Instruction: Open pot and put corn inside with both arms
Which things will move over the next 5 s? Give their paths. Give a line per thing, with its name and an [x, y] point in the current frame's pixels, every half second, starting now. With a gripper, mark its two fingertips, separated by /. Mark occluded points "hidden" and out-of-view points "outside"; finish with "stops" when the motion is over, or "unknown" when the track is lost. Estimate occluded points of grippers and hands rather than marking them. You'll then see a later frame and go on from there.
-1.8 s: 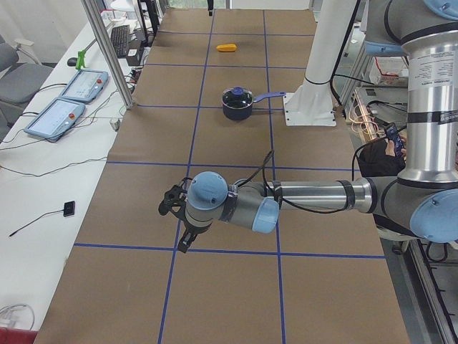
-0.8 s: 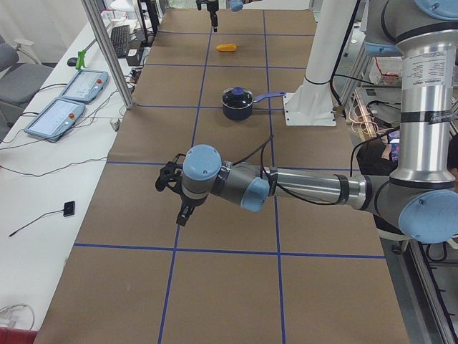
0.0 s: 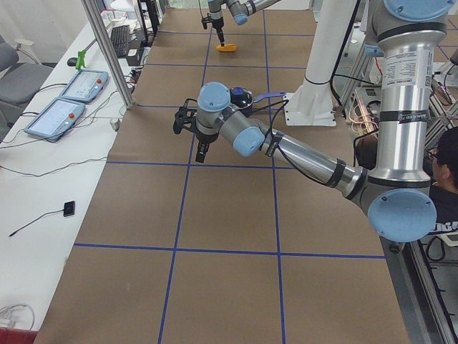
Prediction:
yellow corn cob: [227, 48] [227, 48] [226, 48] [226, 49] [218, 44] [210, 39] [208, 39] stops
robot's left gripper: [200, 159]/[207, 138] [204, 140]/[209, 119] [205, 134]/[210, 114] [205, 131]/[209, 111] [216, 115]/[218, 97] [237, 97]/[238, 82] [241, 93]/[242, 80] [237, 94]/[238, 82] [236, 96]/[237, 84] [235, 99]/[236, 87] [235, 98]/[236, 89]
robot's right gripper: [224, 47]/[221, 40] [226, 50]/[223, 43] [227, 53]/[225, 47] [227, 53]/[226, 51] [220, 49]/[219, 46] [210, 44]/[209, 42] [206, 44]/[205, 41] stops

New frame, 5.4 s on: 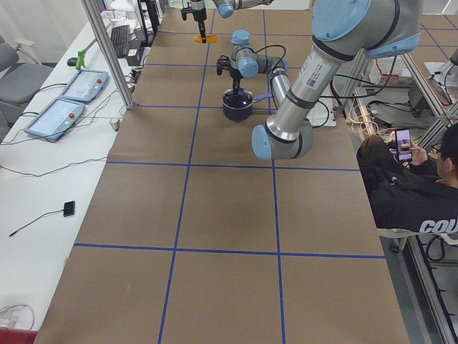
glass pot lid with blue knob: [238, 96] [238, 94] [234, 113] [229, 134] [226, 150] [223, 165] [220, 180] [218, 194] [218, 198] [218, 201] [218, 203]
yellow corn cob: [205, 39] [205, 41] [212, 55] [221, 71] [231, 85] [236, 95] [237, 101] [238, 107] stops
robot's left gripper: [235, 98]/[236, 89] [235, 95]/[237, 87] [233, 109]/[237, 100] [225, 133]/[230, 124] [220, 151]/[226, 141] [219, 161]/[226, 152] [217, 179]/[224, 169] [212, 194]/[220, 184] [212, 199]/[220, 188] stops
robot's right gripper: [205, 44]/[205, 41] [205, 46]/[204, 43] [210, 58]/[210, 55] [221, 77]/[222, 74] [231, 91]/[231, 88] [233, 99]/[233, 95] [223, 89]/[224, 82] [208, 65]/[210, 59] [202, 47]/[202, 41] [202, 33]/[201, 28] [203, 31]/[202, 26]

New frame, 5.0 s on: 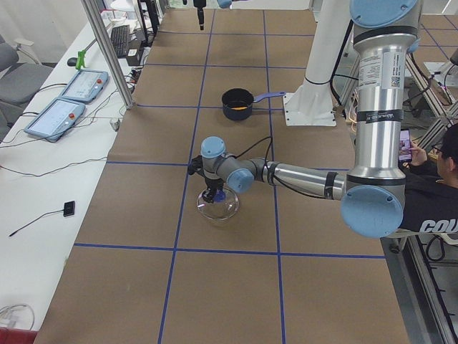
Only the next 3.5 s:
robot's left gripper: [212, 201]/[220, 191] [211, 201]/[219, 190] [208, 201]/[220, 186] [198, 198]/[210, 182] [182, 220]/[197, 201] [178, 245]/[194, 224] [180, 255]/[195, 232] [183, 262]/[198, 238]
robot's right gripper: [203, 31]/[202, 26] [203, 31]/[201, 26] [202, 31]/[201, 26] [204, 31]/[204, 26] [206, 27]/[206, 22] [209, 23]/[209, 18] [215, 22]/[216, 16] [211, 19]/[212, 14]

